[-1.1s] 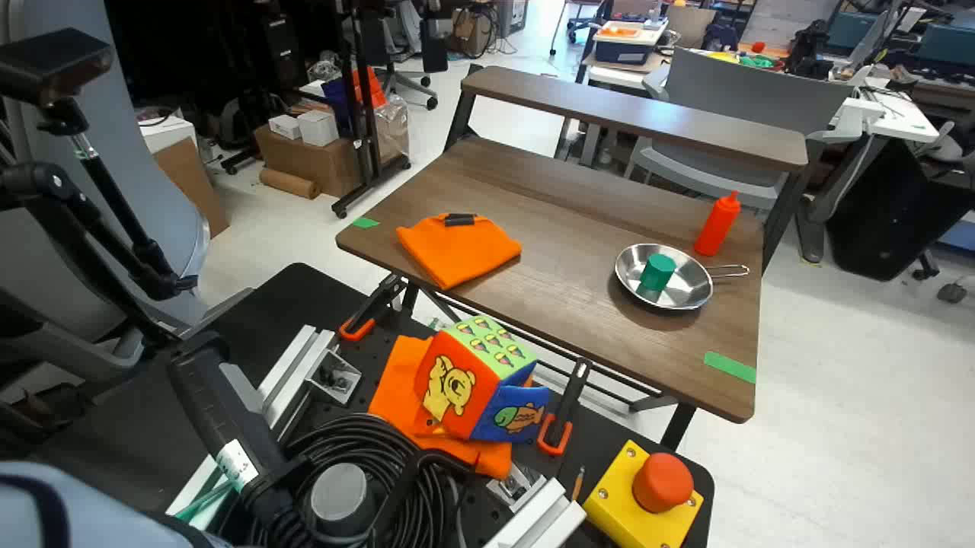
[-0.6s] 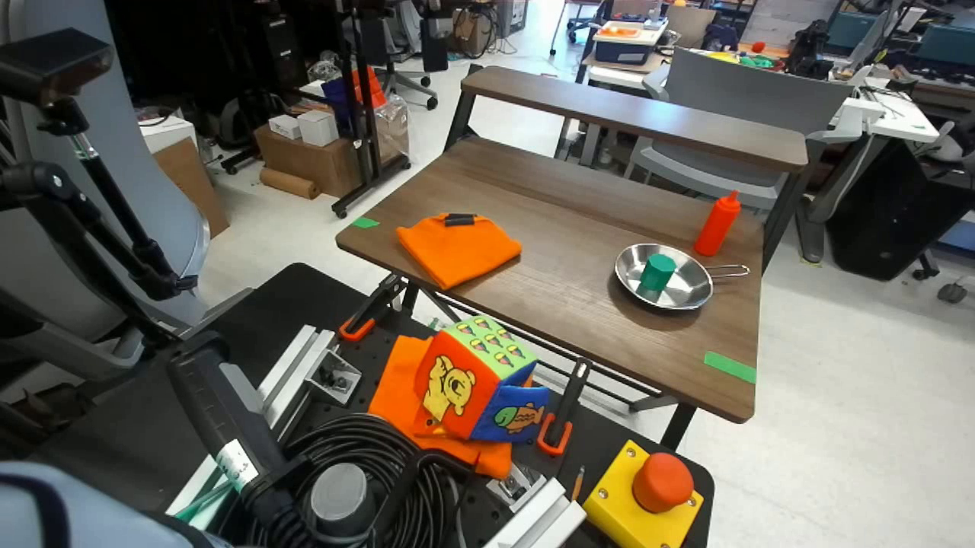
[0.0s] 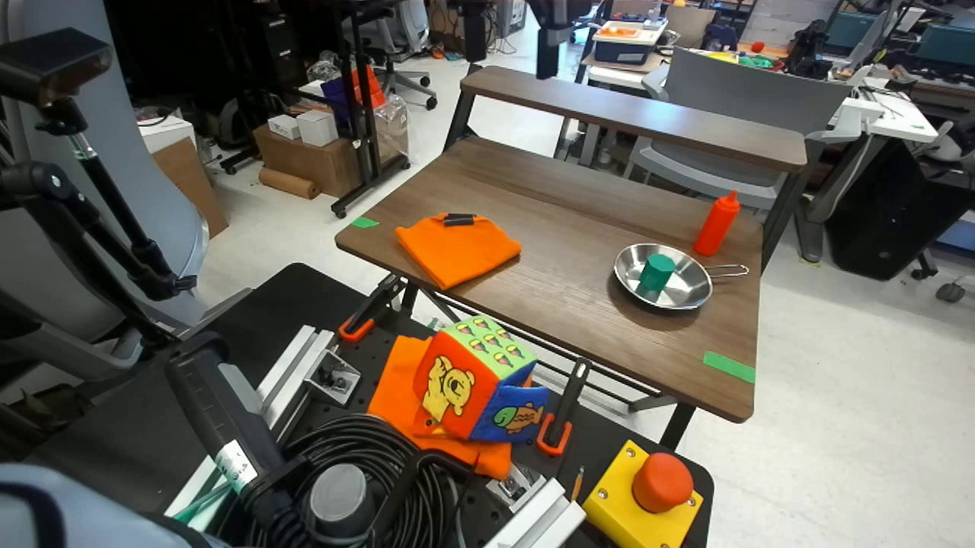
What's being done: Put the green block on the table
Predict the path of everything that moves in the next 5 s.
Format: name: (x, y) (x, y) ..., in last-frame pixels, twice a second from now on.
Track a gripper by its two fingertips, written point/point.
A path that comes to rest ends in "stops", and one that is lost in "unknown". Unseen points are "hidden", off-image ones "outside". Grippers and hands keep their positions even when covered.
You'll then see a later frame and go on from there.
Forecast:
green cylindrical block: (657, 272) (657, 272) (657, 272) (657, 272) (657, 272) (653, 249) (647, 209) (642, 170) (585, 163) (556, 197) (550, 218)
black robot gripper: (475, 59)/(547, 76) (586, 106)/(655, 143) (653, 149)/(716, 196) (656, 185)/(703, 231) (659, 221)/(691, 265) (655, 220)/(677, 258) (646, 193)/(662, 223) (637, 166)/(647, 188) (581, 160)/(589, 180) (555, 192)/(560, 214) (550, 213)/(554, 234)

